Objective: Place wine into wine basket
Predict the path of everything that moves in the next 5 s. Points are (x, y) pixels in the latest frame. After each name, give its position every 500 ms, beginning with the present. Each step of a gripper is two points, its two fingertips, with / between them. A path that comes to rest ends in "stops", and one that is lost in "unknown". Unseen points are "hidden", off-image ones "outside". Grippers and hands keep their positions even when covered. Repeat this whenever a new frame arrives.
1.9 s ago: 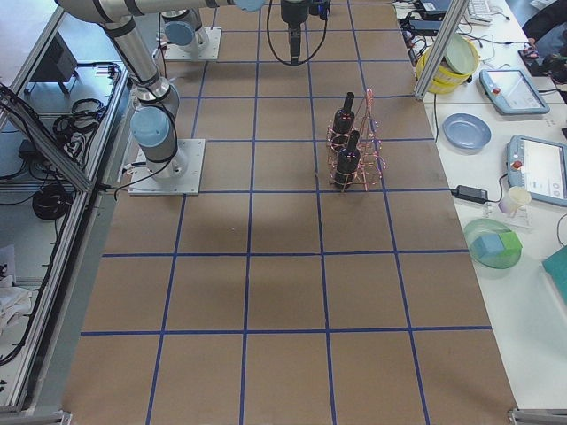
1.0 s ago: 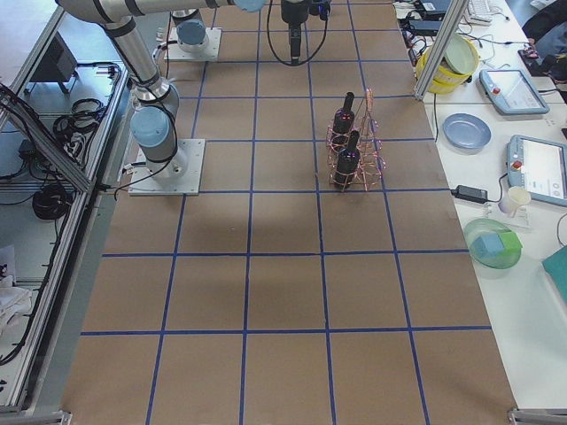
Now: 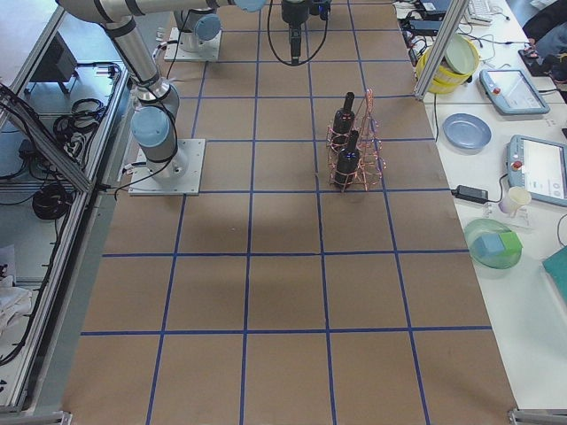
dark wine bottle: hidden hidden hidden hidden hidden hidden hidden hidden hidden (309, 5) (306, 21)

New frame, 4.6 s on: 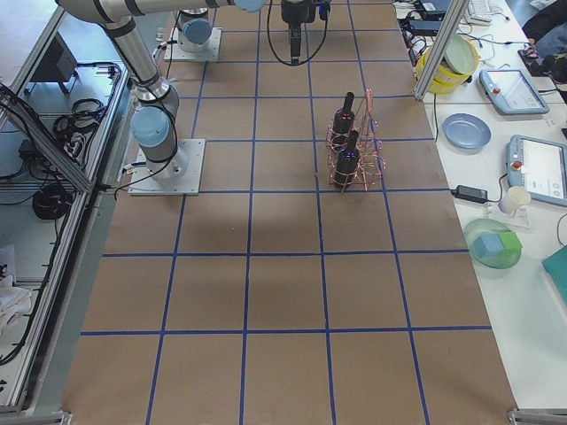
dark wine bottle: (309, 5) (306, 23) (302, 41) (296, 45) (290, 50) (286, 52) (281, 53) (278, 53) stops
robot's left gripper: outside outside (302, 15)/(302, 19) (295, 26)/(295, 30) (292, 28)/(291, 32) (285, 31)/(285, 35) (282, 32)/(282, 36) stops

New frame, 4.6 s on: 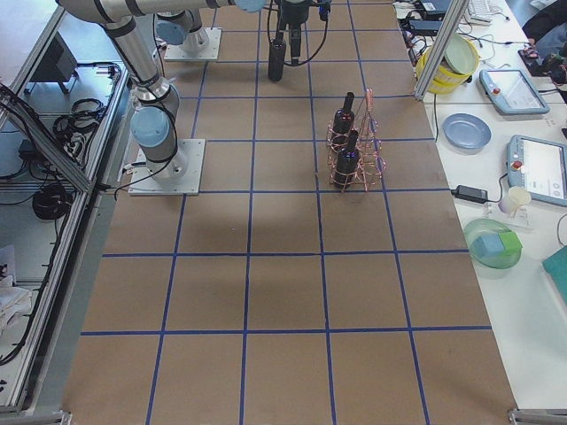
robot's left gripper: (279, 35)/(280, 39) (279, 35)/(279, 39) (277, 35)/(277, 39) (277, 34)/(277, 39) (277, 30)/(278, 39) (280, 23)/(282, 34) outside outside outside outside outside
robot's right gripper: (294, 47)/(295, 64) (294, 47)/(295, 64) (295, 46)/(296, 64) (295, 46)/(296, 64) (296, 45)/(296, 64) (296, 46)/(296, 64) (296, 43)/(295, 61) (297, 30)/(295, 47) (290, 19)/(290, 35) (281, 16)/(282, 31) (274, 20)/(275, 34)

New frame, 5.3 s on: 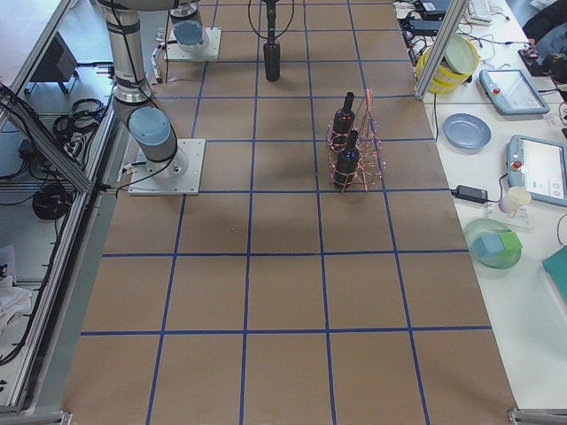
dark wine bottle: (272, 55) (272, 55) (273, 54) (275, 50) (279, 46) (290, 44) (301, 63) (312, 82) (325, 101) (344, 112) (348, 117)
robot's right gripper: (272, 23)/(272, 37) (271, 28)/(270, 41) (272, 32)/(270, 42) (272, 35)/(271, 39) (279, 24)/(278, 29) (290, 19)/(288, 24) (301, 32)/(300, 38) (313, 57)/(313, 64) (326, 70)/(327, 77) (347, 81)/(349, 88) (352, 91)/(354, 98)

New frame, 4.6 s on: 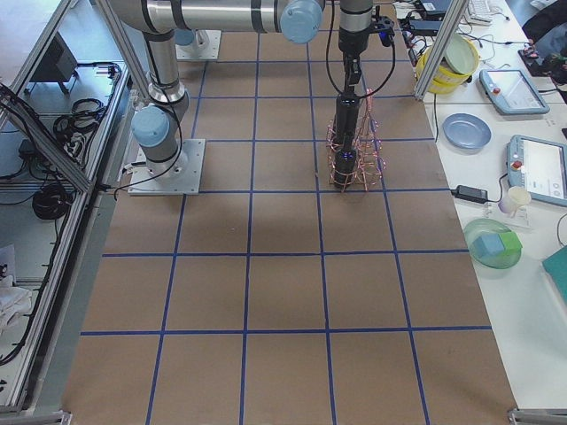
dark wine bottle: (347, 113) (348, 117) (348, 122) (347, 127) (345, 133) (344, 135) (343, 138) (342, 140) stops
robot's right gripper: (349, 83)/(350, 90) (352, 91)/(354, 98) (350, 95)/(353, 101) (351, 98)/(354, 105) (349, 105)/(352, 112) (347, 110)/(349, 117) (345, 111)/(349, 121) (347, 99)/(353, 111) (327, 63)/(333, 78) (301, 37)/(305, 54) (296, 31)/(299, 48)

